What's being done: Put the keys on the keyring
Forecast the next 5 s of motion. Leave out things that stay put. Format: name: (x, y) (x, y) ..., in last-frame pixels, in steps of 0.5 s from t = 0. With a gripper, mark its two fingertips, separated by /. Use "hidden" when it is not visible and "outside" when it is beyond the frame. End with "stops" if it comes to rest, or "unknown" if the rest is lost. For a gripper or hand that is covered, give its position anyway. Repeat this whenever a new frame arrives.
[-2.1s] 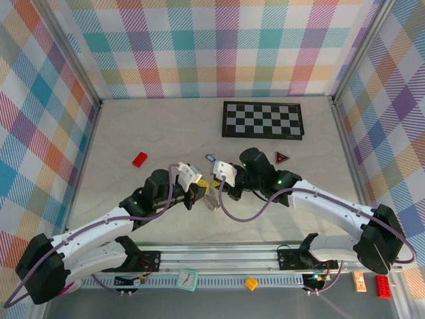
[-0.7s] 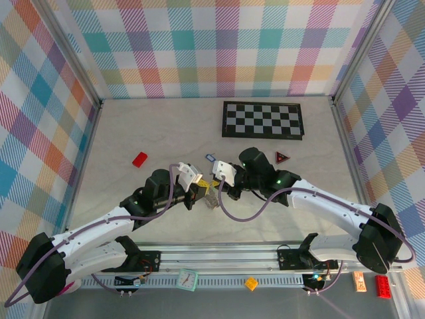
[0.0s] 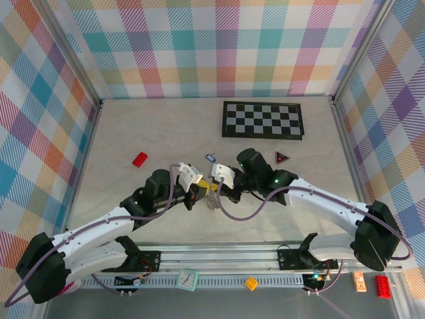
robot's left gripper: (209, 186)/(209, 186) (212, 185)/(212, 185) (214, 190)/(214, 190) (217, 190)/(217, 190) (215, 186)/(217, 191) (213, 188)/(214, 192) (214, 192)/(214, 192) (213, 191)/(213, 191) (213, 189)/(213, 189) stops
robot's right gripper: (212, 188)/(212, 188) (220, 189)/(221, 181) (221, 188)/(221, 181) (219, 193)/(218, 189) (219, 191)/(219, 191) (217, 192)/(217, 192) (217, 192)/(217, 192) (225, 198)/(226, 189) (220, 191)/(221, 188) (218, 192)/(218, 192) (221, 196)/(221, 189)

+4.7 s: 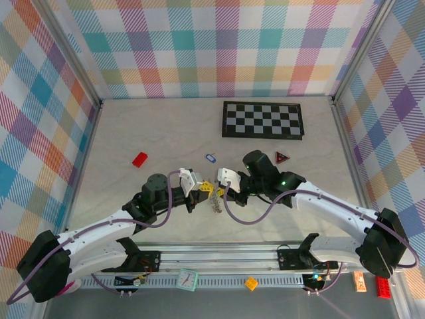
robot's right gripper: (218, 194)/(218, 193) (227, 190)/(227, 184) (230, 187)/(231, 180) (223, 190)/(223, 183) (222, 194)/(222, 188) (221, 193)/(221, 193) (220, 190)/(220, 190) (221, 195)/(221, 189) (225, 195)/(226, 187) (221, 191)/(222, 186) (220, 191)/(220, 191)

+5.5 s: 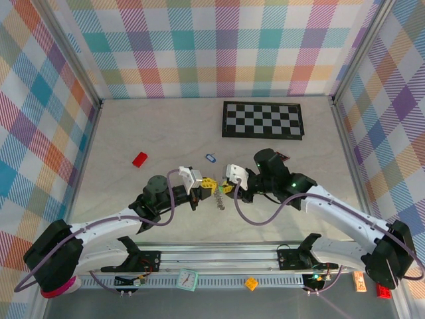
metal keyring plate with yellow handle: (218, 194) (222, 197) (221, 199) (220, 198) (220, 195) (221, 196) (220, 198) (218, 199) (214, 200) (222, 195) (225, 200)
key with green tag: (221, 189) (224, 192) (225, 194) (225, 195) (226, 195) (226, 194) (224, 193) (224, 191) hidden (225, 196) (226, 197)
robot's left gripper: (216, 184)/(216, 184) (220, 187)/(220, 187) (221, 189)/(221, 189) (221, 186)/(222, 189) (219, 184)/(220, 188) (221, 188)/(221, 188) (218, 189)/(218, 189) (218, 186)/(218, 186) (219, 187)/(219, 187) (220, 189)/(220, 189) (222, 192)/(222, 192)

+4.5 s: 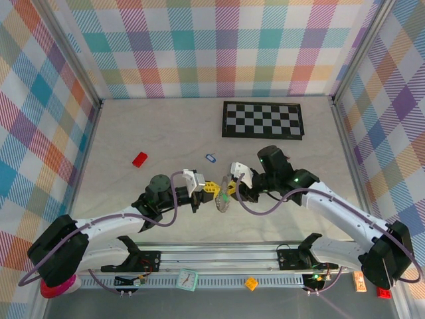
metal keyring plate with yellow handle: (222, 195) (225, 200) (222, 199) (224, 198) (219, 200) (220, 199) (220, 198) (216, 196) (212, 196) (214, 197) (219, 197)
robot's right gripper: (228, 193)/(228, 188) (224, 193)/(224, 189) (224, 193)/(224, 193) (225, 191)/(225, 191) (222, 192)/(222, 192) (225, 193)/(226, 185) (226, 197)/(227, 189) (224, 194)/(225, 190) (221, 196)/(221, 196) (227, 194)/(228, 189) (229, 190)/(230, 184)

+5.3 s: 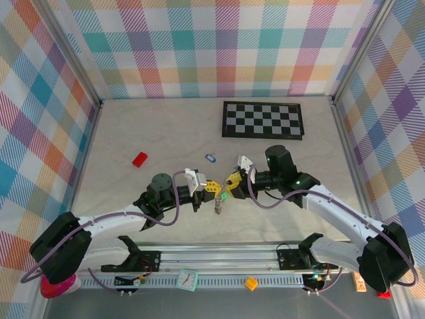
robot's right gripper: (226, 189)/(227, 183) (224, 188)/(224, 187) (224, 188)/(224, 188) (222, 191)/(222, 191) (223, 193)/(223, 188) stops

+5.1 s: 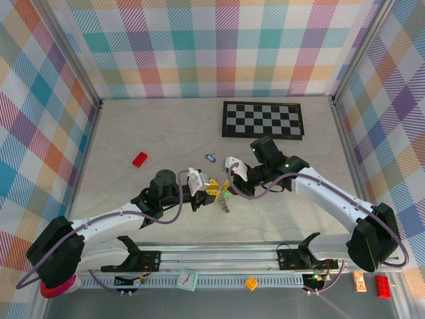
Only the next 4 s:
robot's right gripper: (224, 189)/(224, 189) (224, 193)/(224, 189) (227, 199)/(228, 191) (227, 198)/(229, 189) (232, 198)/(233, 189) (226, 198)/(227, 193) (224, 198)/(224, 198) (227, 198)/(227, 192) (230, 195)/(231, 190)

